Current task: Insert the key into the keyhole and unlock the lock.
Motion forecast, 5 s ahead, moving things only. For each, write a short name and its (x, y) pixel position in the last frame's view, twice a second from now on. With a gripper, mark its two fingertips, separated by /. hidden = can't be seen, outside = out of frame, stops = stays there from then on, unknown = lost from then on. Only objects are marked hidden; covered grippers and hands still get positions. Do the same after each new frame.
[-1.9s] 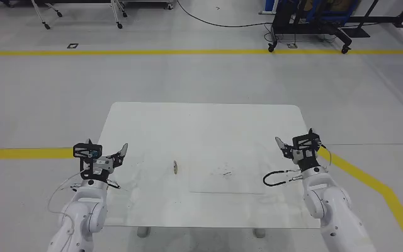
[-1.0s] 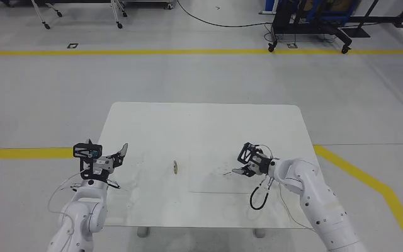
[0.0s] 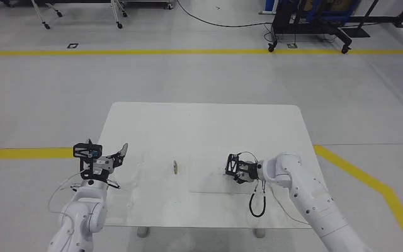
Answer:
small silver key: (227, 173) (232, 165) (232, 160) (227, 158) (221, 153) (209, 152) (195, 151) stops
robot's left gripper: (90, 141)/(130, 145) (90, 141)/(130, 145) (90, 141)/(130, 145) (91, 140)/(132, 145) (134, 151)/(159, 155) (170, 145)/(173, 142) (180, 144)/(178, 146) (188, 147)/(188, 150) (192, 148)/(192, 149) stops
robot's right gripper: (226, 175)/(227, 171) (232, 169)/(232, 169) (232, 159)/(232, 158) (231, 159)/(231, 158) (221, 151)/(221, 151) (209, 148)/(209, 148) (197, 150)/(197, 150) (196, 149)/(196, 149) (192, 151)/(192, 151) (192, 149)/(192, 149) (193, 153)/(193, 150)

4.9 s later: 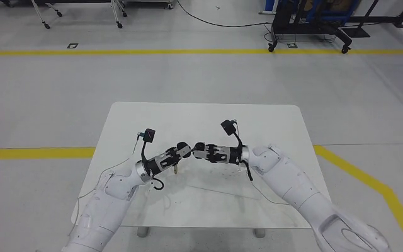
small silver key: (191, 151) (199, 147) (207, 144) (208, 144) (208, 144) (208, 144) (208, 144) (208, 144) (208, 139) (207, 137) (204, 138)
brass padlock: (176, 167) (176, 167) (176, 167) (176, 167) (176, 167) (175, 164) (179, 163) (179, 162) (179, 149) (180, 141) (181, 142)
robot's left gripper: (190, 147)/(191, 147) (191, 148)/(191, 148) (170, 138)/(179, 150) (163, 156)/(187, 176) (168, 156)/(185, 169) (175, 162)/(176, 162) (181, 159)/(181, 159) (180, 157)/(181, 157) (181, 148)/(181, 148) (176, 133)/(175, 133) (177, 134)/(176, 133)
robot's right gripper: (193, 153)/(193, 149) (193, 151)/(193, 151) (208, 144)/(208, 144) (210, 143)/(210, 143) (210, 143)/(210, 143) (210, 143)/(210, 143) (210, 143)/(210, 143) (210, 143)/(210, 143) (209, 139)/(209, 139) (210, 136)/(210, 136) (202, 139)/(202, 139)

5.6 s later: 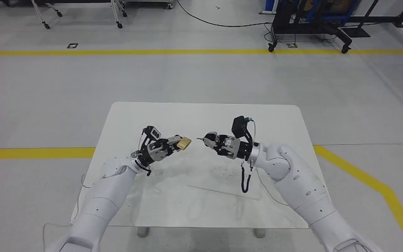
small silver key: (201, 139) (204, 142) (207, 144) (202, 150) (196, 155) stops
brass padlock: (182, 143) (184, 147) (186, 151) stops
robot's left gripper: (182, 137)/(182, 137) (187, 147)/(187, 147) stops
robot's right gripper: (203, 139)/(203, 139) (207, 145)/(207, 145) (207, 145)/(207, 145) (202, 149)/(202, 148) (199, 153)/(199, 152) stops

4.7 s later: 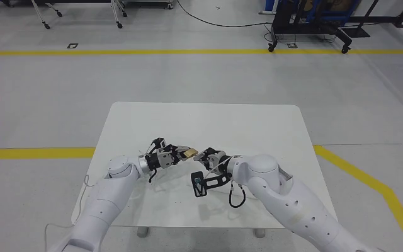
small silver key: (195, 157) (195, 156) (194, 156) (192, 156) (194, 155) (193, 152) (189, 148) (185, 144) stops
brass padlock: (188, 152) (188, 151) (188, 152) (189, 151) (190, 150) (188, 148) (184, 143) (180, 138) (178, 137) (181, 138) (182, 138)
robot's left gripper: (190, 148)/(190, 147) (189, 146)/(189, 146) (190, 147)/(190, 147) (191, 146)/(191, 146) (191, 146)/(191, 145) (191, 145)/(191, 144) (187, 137)/(187, 137) (176, 128)/(176, 128) (180, 131)/(180, 131) (182, 131)/(182, 131) (183, 131)/(183, 131)
robot's right gripper: (197, 156)/(197, 155) (197, 155)/(197, 155) (197, 154)/(197, 154) (195, 155)/(194, 154) (196, 153)/(196, 153) (196, 150)/(196, 148) (201, 162)/(202, 127) (193, 159)/(199, 132) (186, 153)/(188, 138) (185, 145)/(185, 144) (188, 143)/(188, 142)

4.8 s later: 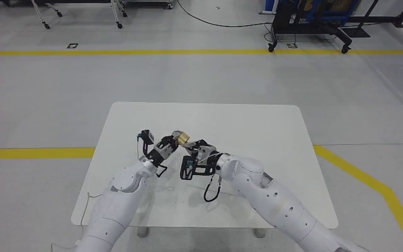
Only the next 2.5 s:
small silver key: (184, 144) (188, 145) (189, 145) (189, 151) (205, 172) (214, 170)
brass padlock: (181, 137) (182, 139) (183, 139) (184, 143) (203, 163) (210, 163)
robot's left gripper: (183, 131)/(183, 131) (183, 131)/(183, 131) (183, 130)/(183, 130) (184, 132)/(184, 132) (208, 157)/(209, 157) (199, 159)/(211, 155)
robot's right gripper: (185, 143)/(186, 143) (188, 148)/(190, 140) (189, 144)/(189, 144) (197, 150)/(209, 125) (234, 146)/(263, 115) (238, 143)/(268, 114)

